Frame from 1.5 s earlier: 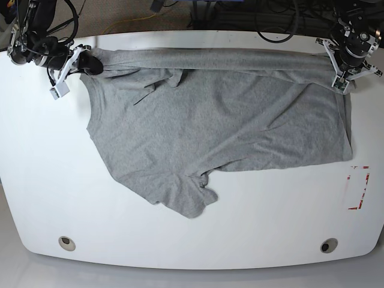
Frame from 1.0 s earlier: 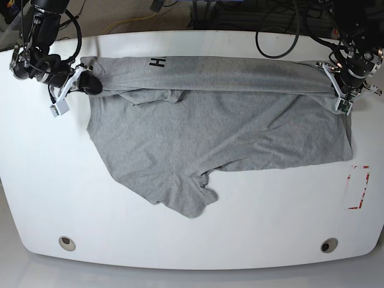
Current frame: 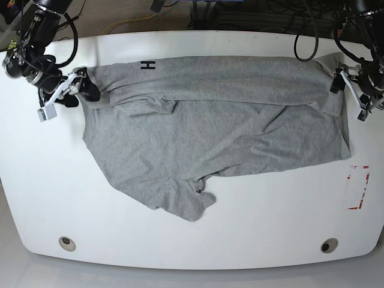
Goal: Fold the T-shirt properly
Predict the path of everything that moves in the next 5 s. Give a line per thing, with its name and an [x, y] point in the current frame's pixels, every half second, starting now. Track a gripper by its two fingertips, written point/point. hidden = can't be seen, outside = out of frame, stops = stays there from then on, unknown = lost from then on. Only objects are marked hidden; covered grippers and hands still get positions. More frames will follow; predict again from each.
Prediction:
grey T-shirt with black lettering: [208, 124] [208, 124] [207, 125] [209, 122] [211, 118] [213, 115] stops
robot's left gripper: [357, 102]/[333, 91] [342, 80]/[327, 73] [338, 80]/[335, 79] [357, 74]/[341, 64] [365, 105]/[343, 94] [368, 132]/[346, 126] [360, 153]/[338, 149] [365, 153]/[344, 153] [363, 158]/[344, 160] [368, 153]/[350, 158] [354, 155]/[345, 157]
robot's right gripper: [97, 101]/[79, 105] [93, 79]/[73, 81] [84, 78]/[83, 78] [80, 67]/[71, 69] [91, 99]/[68, 104] [91, 145]/[72, 144] [109, 174]/[92, 172] [146, 178]/[129, 177] [147, 174]/[145, 174] [147, 173]/[145, 173] [143, 177]/[142, 177]

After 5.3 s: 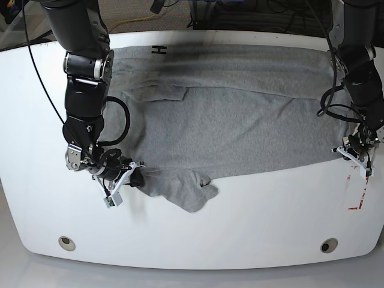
grey T-shirt with black lettering: [213, 116] [213, 117] [210, 105] [208, 92] [207, 88] [207, 88] [205, 89] stops
robot's left gripper: [348, 159]/[347, 159] [347, 175]/[345, 175] [345, 151]/[344, 150] [342, 115]/[341, 115] [343, 109]/[325, 99] [345, 110]/[321, 94] [343, 108]/[319, 94] [342, 108]/[319, 94] [341, 107]/[317, 93] [341, 110]/[317, 97] [340, 110]/[317, 97]
robot's right gripper: [139, 184]/[138, 184] [116, 188]/[115, 188] [96, 147]/[96, 148] [95, 96]/[95, 96] [111, 94]/[89, 101] [132, 123]/[113, 127] [138, 131]/[134, 132] [131, 133]/[130, 133] [146, 135]/[121, 143] [144, 132]/[135, 134] [130, 136]/[129, 136]

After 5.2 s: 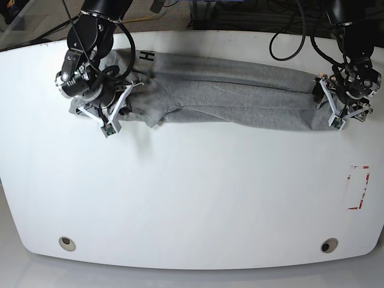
grey T-shirt with black lettering: [203, 91] [202, 91] [202, 91] [204, 103] [205, 106] [199, 106] [191, 106] [181, 107] [176, 107] stops
robot's left gripper: [340, 110]/[317, 97] [340, 110]/[316, 98] [345, 112]/[321, 103] [359, 115]/[335, 112] [352, 104]/[331, 104] [333, 103]/[332, 103] [313, 114]/[311, 113] [252, 123]/[251, 121] [226, 116]/[220, 109] [202, 123]/[187, 90] [260, 134]/[251, 125]
robot's right gripper: [128, 110]/[126, 111] [103, 100]/[82, 102] [139, 83]/[117, 87] [143, 101]/[122, 104] [145, 102]/[124, 105] [145, 102]/[124, 105] stops

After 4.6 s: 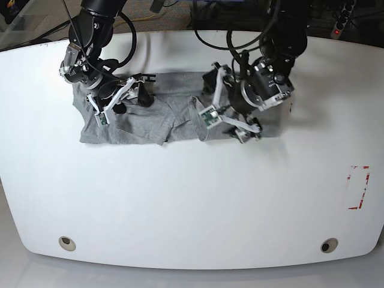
grey T-shirt with black lettering: [176, 107] [177, 105] [179, 103] [181, 102] [170, 105] [140, 113] [125, 109] [129, 109] stops
robot's left gripper: [217, 131]/[200, 101] [259, 125]/[257, 124] [266, 116]/[266, 116] [276, 119]/[275, 119] [277, 112]/[277, 112] [220, 104]/[220, 104] [170, 95]/[170, 95] [170, 98]/[170, 98] [172, 103]/[172, 103] [184, 119]/[184, 119] [187, 138]/[186, 138]
robot's right gripper: [146, 102]/[125, 106] [147, 98]/[125, 102] [87, 115]/[67, 112] [101, 106]/[86, 102] [112, 108]/[109, 107] [77, 126]/[75, 126] [108, 127]/[106, 128] [128, 122]/[124, 124] [159, 95]/[132, 119] [130, 103]/[103, 118] [157, 81]/[133, 98]

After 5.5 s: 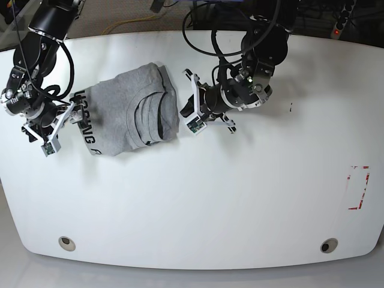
grey T-shirt with black lettering: [128, 111] [143, 110] [192, 112] [197, 109] [214, 112] [253, 118] [290, 121] [327, 125] [370, 111] [383, 102] [383, 102]
robot's left gripper: [183, 119]/[183, 119] [184, 122]/[184, 122] [235, 156]/[235, 156] [245, 138]/[244, 138] [242, 140]/[242, 140] [245, 140]/[245, 139] [252, 124]/[234, 118] [338, 135]/[319, 130] outside/[380, 114] outside/[383, 156] [327, 151]/[305, 143]
robot's right gripper: [83, 128]/[57, 136] [104, 98]/[96, 103] [186, 84]/[178, 92] [142, 125]/[133, 132] [186, 83]/[179, 91] [204, 88]/[197, 96] [174, 102]/[166, 109] [164, 107]/[155, 113] [164, 111]/[154, 117] [153, 124]/[143, 131] [117, 154]/[107, 158]

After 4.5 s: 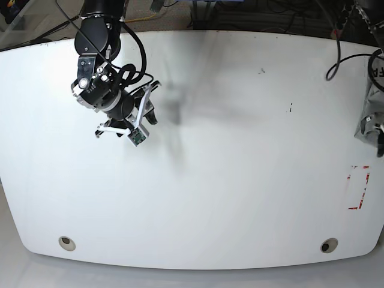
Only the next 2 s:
robot's left gripper: outside/[383, 156] [327, 151]/[305, 143] [300, 80]/[276, 75] [289, 10]/[265, 7] outside
robot's right gripper: [153, 124]/[143, 131] [117, 154]/[107, 158] [109, 101]/[99, 103] [109, 24]/[99, 26] outside

